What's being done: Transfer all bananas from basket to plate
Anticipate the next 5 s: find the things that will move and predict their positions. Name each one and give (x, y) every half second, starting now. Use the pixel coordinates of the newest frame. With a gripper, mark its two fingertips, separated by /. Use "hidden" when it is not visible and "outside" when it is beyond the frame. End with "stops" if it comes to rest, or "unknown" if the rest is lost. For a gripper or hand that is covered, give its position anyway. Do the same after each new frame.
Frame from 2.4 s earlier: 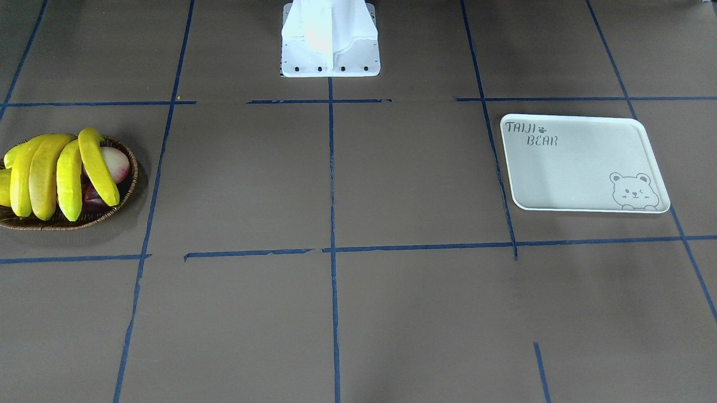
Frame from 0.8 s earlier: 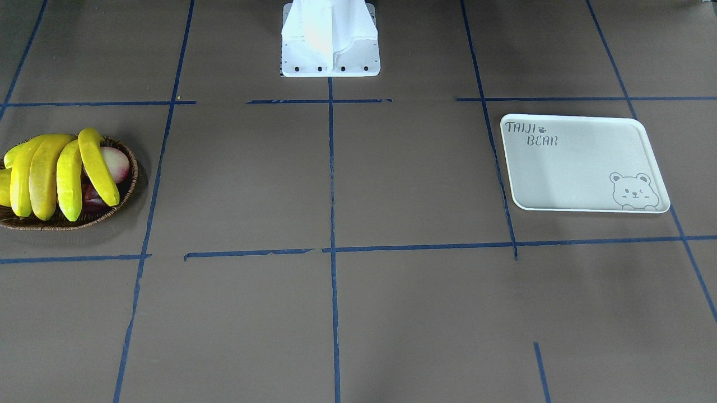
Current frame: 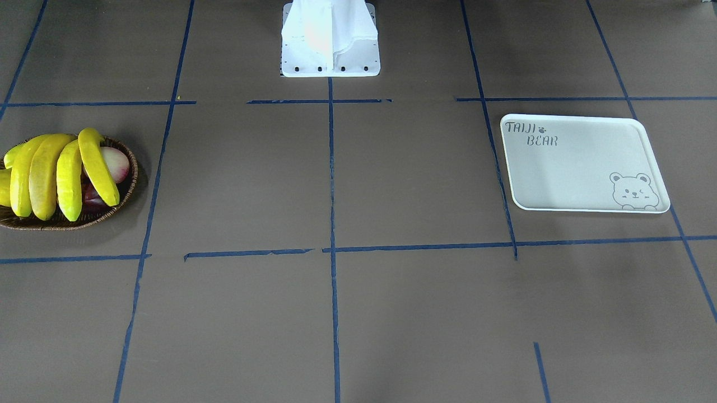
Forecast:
small yellow banana: (97, 167) (97, 167) (97, 167) (97, 167) (98, 167) (98, 169) (99, 170) (95, 162) (100, 155) (160, 159) (240, 130)
robot's left gripper: outside outside outside outside outside outside outside outside outside outside (640, 189)/(615, 191)
robot's right gripper: outside outside (44, 143)/outside (89, 140)/(38, 153) (109, 137)/(62, 151) (117, 143)/(76, 154) (112, 145)/(81, 153) (102, 143)/(85, 147) (102, 131)/(84, 135) (177, 136)/(161, 139) (250, 119)/(237, 124)

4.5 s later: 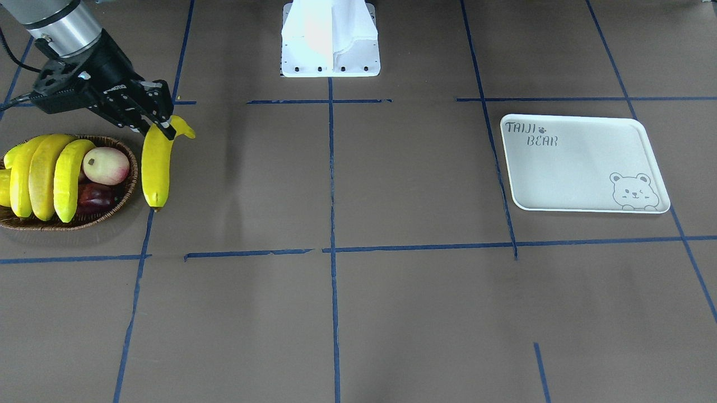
small yellow banana: (157, 160) (236, 132) (316, 103) (342, 94) (350, 92) (350, 93) (350, 93) (351, 94) (351, 95) (388, 102) (501, 123)
robot's left gripper: outside (646, 189)/(620, 191) (505, 165)/(487, 167) (397, 135)/(375, 134) (356, 116)/(331, 111) (346, 112)/(322, 107) (351, 110)/(327, 105) (345, 107)/(335, 105) (346, 108)/(337, 105) (381, 139)/(373, 138) (515, 169)/(507, 169)
robot's right gripper: (174, 136)/(158, 139) (246, 120)/(234, 125) (332, 80)/(320, 88) (354, 71)/(342, 80) (358, 68)/(346, 77) (358, 68)/(346, 77) (357, 69)/(346, 78) (357, 69)/(345, 78) (359, 61)/(335, 80) (354, 57)/(323, 81) (302, 90)/(264, 106)

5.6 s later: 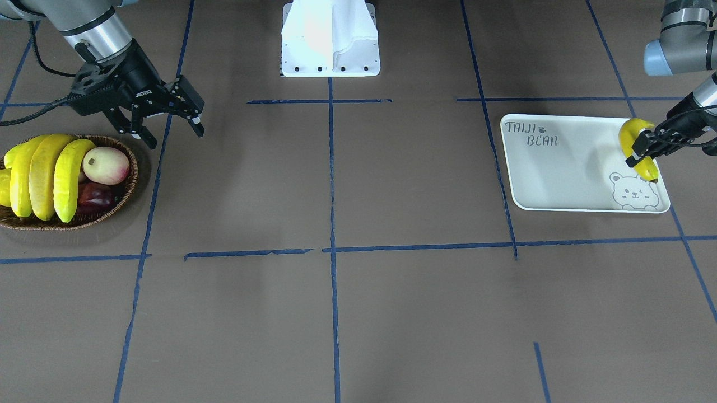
small yellow banana: (636, 148) (632, 154) (628, 159) (623, 165) stops
robot's left gripper: (635, 165)/(626, 165) (640, 167)/(630, 168) (637, 170)/(626, 171) (645, 170)/(618, 172) (629, 172)/(605, 174) (628, 175)/(603, 177) stops
robot's right gripper: (203, 134)/(159, 146) (180, 139)/(136, 150) (164, 142)/(119, 153) (144, 145)/(97, 157) (81, 140)/(32, 150) (61, 140)/(17, 142) (51, 150)/(17, 149) (59, 153)/(29, 152) (59, 152)/(36, 152) stops

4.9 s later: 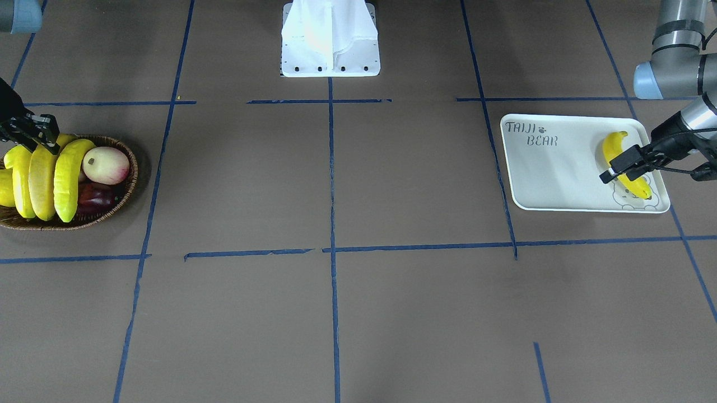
large golden banana: (43, 175) (27, 164) (11, 154) (89, 157) (179, 157) (238, 142) (296, 126) (339, 115) (341, 113) (347, 115) (381, 125)
robot's left gripper: (626, 179)/(601, 180) (625, 180)/(600, 182) (617, 183)/(593, 186) (550, 197)/(529, 204) (488, 183)/(472, 192) (423, 159)/(403, 165) (382, 141)/(357, 143) (357, 126)/(331, 126) (347, 123)/(330, 123) (349, 124)/(340, 123) (378, 141)/(370, 141)
robot's right gripper: (57, 152)/(39, 151) (29, 135)/(10, 135) (7, 120)/outside (68, 128)/(53, 130) (224, 121)/(211, 125) (330, 81)/(316, 90) (344, 78)/(331, 86) (345, 79)/(332, 88) (346, 78)/(332, 87) (350, 73)/(330, 86) (354, 59)/(320, 83)

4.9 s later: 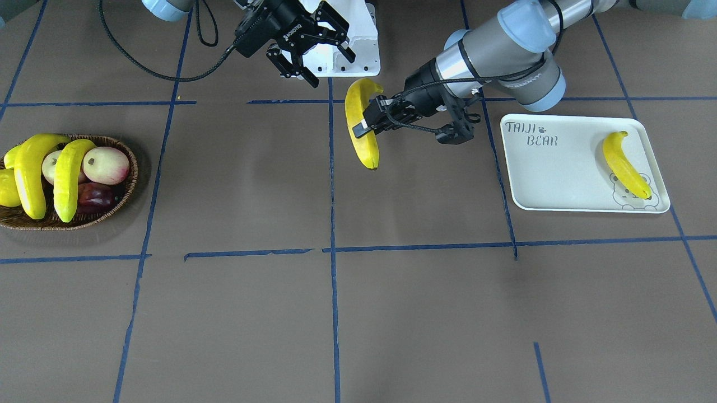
large golden banana: (361, 122) (461, 139) (561, 156) (584, 163) (583, 167) stops
robot's left gripper: (364, 134)/(356, 133) (471, 171)/(463, 171) (578, 172)/(569, 172) (603, 163)/(585, 164) (604, 157)/(577, 154) (550, 160)/(533, 160) (528, 163)/(511, 163) stops
robot's right gripper: (355, 60)/(321, 84) (343, 65)/(308, 89) (317, 96)/(279, 115) (304, 105)/(266, 123) (237, 116)/(198, 129) (119, 125)/(82, 131) (78, 128)/(45, 128) (104, 138)/(69, 136) (99, 138)/(63, 135) (96, 146)/(60, 143) (90, 153)/(60, 149)

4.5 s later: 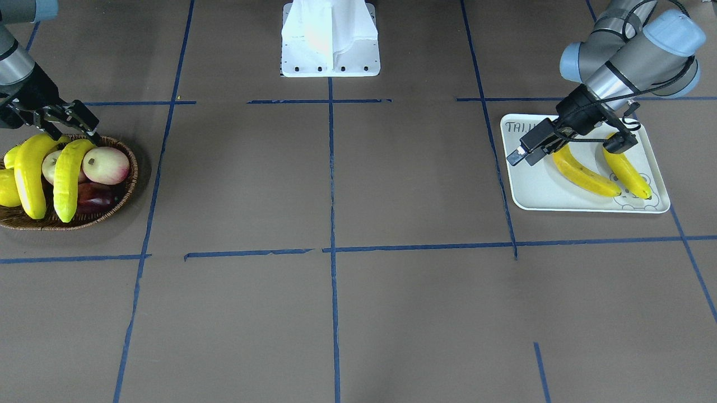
bright lemon-yellow banana: (67, 179) (60, 180) (53, 181) (84, 177) (131, 170) (223, 157) (278, 140) (317, 121) (339, 111) stops
robot's left gripper: (527, 163)/(510, 163) (528, 162)/(511, 162) (528, 161)/(511, 160) (528, 160)/(511, 159) (521, 162)/(504, 161) (482, 161)/(469, 163) (426, 150)/(415, 153) (370, 129)/(353, 130) (343, 117)/(324, 116) (332, 115)/(321, 114) (334, 119)/(326, 118)
robot's right gripper: (96, 146)/(60, 143) (90, 153)/(60, 149) (77, 156)/(64, 154) (76, 145)/(63, 145) (151, 139)/(140, 142) (281, 115)/(270, 121) (337, 88)/(325, 95) (347, 81)/(336, 88) (351, 79)/(339, 87) (351, 79)/(339, 87) (354, 71)/(330, 87)

